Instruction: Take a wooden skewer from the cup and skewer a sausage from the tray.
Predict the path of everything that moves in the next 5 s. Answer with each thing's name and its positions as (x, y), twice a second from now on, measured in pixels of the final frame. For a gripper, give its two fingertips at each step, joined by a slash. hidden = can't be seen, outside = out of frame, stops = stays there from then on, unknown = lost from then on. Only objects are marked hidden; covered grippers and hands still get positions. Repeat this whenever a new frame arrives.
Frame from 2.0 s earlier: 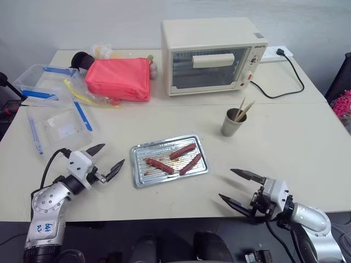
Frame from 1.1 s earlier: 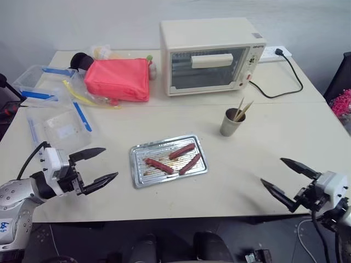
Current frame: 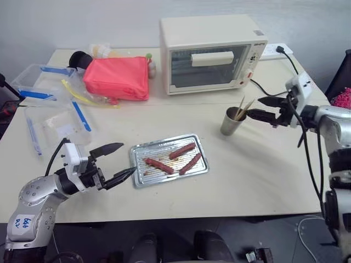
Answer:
wooden skewer: (241, 115) (237, 114) (236, 111) (244, 92) (220, 95) (193, 104) (189, 105) (150, 122) (98, 161) (97, 158) (94, 161)
left gripper: (124, 144)/(137, 167) (124, 143)/(138, 166) (124, 143)/(138, 166) (141, 137)/(152, 162) (162, 123)/(173, 146) (183, 108)/(192, 123) (187, 105)/(193, 112) (153, 118)/(157, 122) (101, 157)/(105, 159) (100, 155)/(103, 157) (97, 157)/(101, 159)
right gripper: (258, 99)/(245, 112) (247, 104)/(243, 108) (250, 100)/(246, 104) (266, 73)/(264, 77) (242, 77)/(240, 81) (217, 88)/(215, 92) (212, 93)/(210, 96) (228, 120)/(224, 138) (242, 157)/(243, 184) (186, 150)/(193, 175) (181, 159)/(186, 173)

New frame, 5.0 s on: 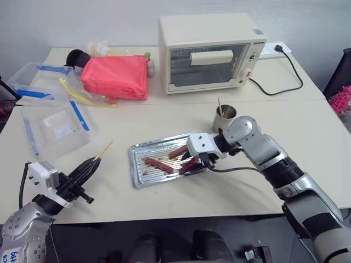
wooden skewer: (94, 161) (99, 162) (111, 172) (129, 181) (139, 179) (144, 178) (146, 178) (149, 177) (148, 179) (150, 178) (152, 177)
left gripper: (97, 157)/(101, 159) (103, 160)/(106, 162) (117, 169)/(120, 172) (133, 178)/(135, 182) (141, 176)/(144, 181) (145, 175)/(147, 180) (147, 176)/(149, 180) (149, 175)/(151, 180) (148, 176)/(150, 181) (149, 176)/(151, 181) (150, 175)/(152, 180)
right gripper: (181, 159)/(186, 173) (184, 161)/(188, 171) (187, 158)/(190, 166) (186, 160)/(187, 167) (181, 164)/(182, 171) (180, 165)/(182, 172) (183, 165)/(184, 172) (181, 166)/(182, 173) (186, 164)/(188, 170) stops

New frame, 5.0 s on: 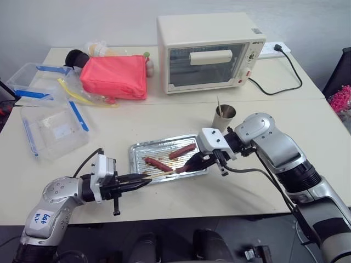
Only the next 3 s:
wooden skewer: (152, 177) (158, 173) (166, 168) (159, 162) (106, 142) (53, 123) (35, 116)
red sausage: (188, 167) (190, 165) (191, 162) (180, 155) (118, 131) (56, 108) (35, 99)
left gripper: (150, 175)/(152, 180) (156, 171)/(158, 176) (164, 166)/(166, 171) (157, 160)/(160, 164) (105, 143)/(108, 145) (52, 126)/(56, 126) (33, 119)/(38, 118)
right gripper: (185, 165)/(186, 172) (186, 163)/(187, 169) (188, 160)/(189, 167) (191, 153)/(191, 164) (196, 137)/(192, 156) (201, 121)/(193, 148) (203, 112)/(194, 144)

